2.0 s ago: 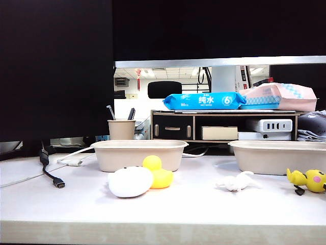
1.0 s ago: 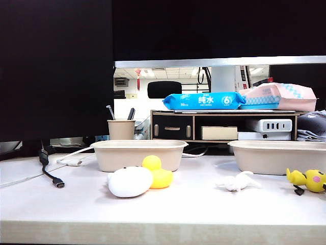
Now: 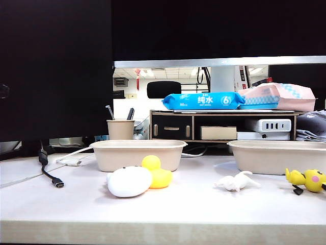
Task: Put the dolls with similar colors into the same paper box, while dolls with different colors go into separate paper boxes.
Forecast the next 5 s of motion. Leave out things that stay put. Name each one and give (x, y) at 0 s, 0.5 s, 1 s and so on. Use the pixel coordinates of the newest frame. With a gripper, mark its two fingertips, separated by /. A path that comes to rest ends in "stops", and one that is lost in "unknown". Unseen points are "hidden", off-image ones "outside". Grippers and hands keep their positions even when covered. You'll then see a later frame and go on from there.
yellow rubber duck: (157, 173) (157, 173) (157, 173) (157, 172) (156, 172) (151, 161) (133, 128) (144, 140) (131, 153) hidden hidden
robot's right gripper: outside (159, 106)/(160, 107) (138, 144)/(164, 148) (139, 167)/(165, 166) (144, 174)/(158, 173) (143, 165)/(152, 165) (126, 133)/(135, 134) (135, 112)/(152, 115) (133, 112)/(149, 116) (97, 147)/(139, 148) (101, 183)/(146, 178)

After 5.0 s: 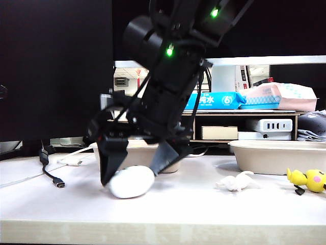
round white doll: (131, 182) (144, 179) (160, 154) (210, 122) (260, 118) hidden hidden hidden hidden hidden hidden
robot's left gripper: (10, 96)/(10, 96) (10, 96)/(10, 96) (13, 99)/(13, 99) (39, 128)/(39, 128) stops
robot's right gripper: (101, 184)/(146, 178) (117, 182)/(133, 180) (124, 152)/(139, 151) (190, 119)/(203, 118) (239, 120)/(251, 118) (252, 145)/(267, 142) (251, 138)/(279, 132) (235, 129)/(264, 130) (259, 143)/(272, 140) (257, 180)/(262, 169) (227, 195)/(235, 180)

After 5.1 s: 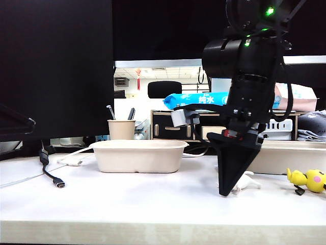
small white cat figure: (238, 182) (250, 182) (265, 183) (265, 183) (265, 183) (265, 183) (265, 183) (265, 183) (265, 183) (264, 183) (262, 185)
robot's right gripper: (224, 197)/(233, 183) (231, 197)/(238, 184) (235, 191)/(239, 185) (238, 160)/(256, 149) (243, 161)/(266, 155) (243, 166)/(270, 161) (240, 181)/(270, 175) (245, 180)/(273, 172) (241, 179)/(269, 172) (249, 188)/(267, 182) (249, 192)/(263, 188)

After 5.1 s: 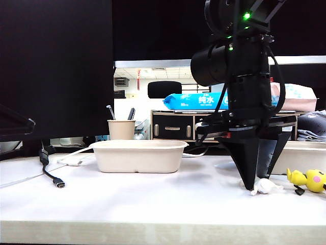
small white cat figure: (261, 185) (256, 171) (250, 138) (288, 145) hidden hidden hidden hidden hidden hidden hidden
robot's right gripper: (251, 191)/(260, 189) (252, 190)/(260, 187) (239, 138)/(245, 136) (283, 136)/(293, 133) (281, 135)/(296, 132) (286, 124)/(314, 120) (316, 177)/outside (290, 176)/(316, 168) (300, 179)/(322, 170) (306, 195)/(324, 185) (310, 195)/(319, 190)

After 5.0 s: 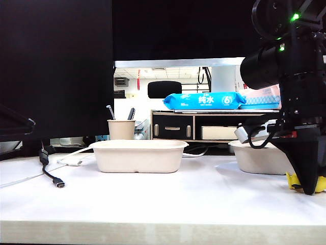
yellow rubber duck: hidden hidden hidden (147, 147) (121, 158) (115, 160) (118, 160) stops
yellow and black Pichu doll: (309, 183) (261, 153) (197, 127) (166, 139) (158, 130) (134, 122) (111, 148) (106, 164) (104, 167) stops
beige paper box: (139, 156) (139, 156) (137, 150) (132, 136) (112, 161) (107, 166) stops
robot's left gripper: (40, 131)/(40, 131) (40, 131)/(40, 131) (31, 131)/(31, 131) (28, 131)/(28, 131) (28, 131)/(28, 131) (26, 131)/(26, 131) (2, 106)/(2, 106) outside outside outside outside
robot's right gripper: (310, 195)/(319, 190) (261, 160)/(271, 159) (173, 118)/(184, 120) (158, 145)/(169, 146) (149, 133)/(159, 135) (119, 123)/(131, 128) (110, 122)/(127, 127) (111, 87)/(111, 87) (134, 48)/(135, 49) (176, 24)/(176, 24) outside

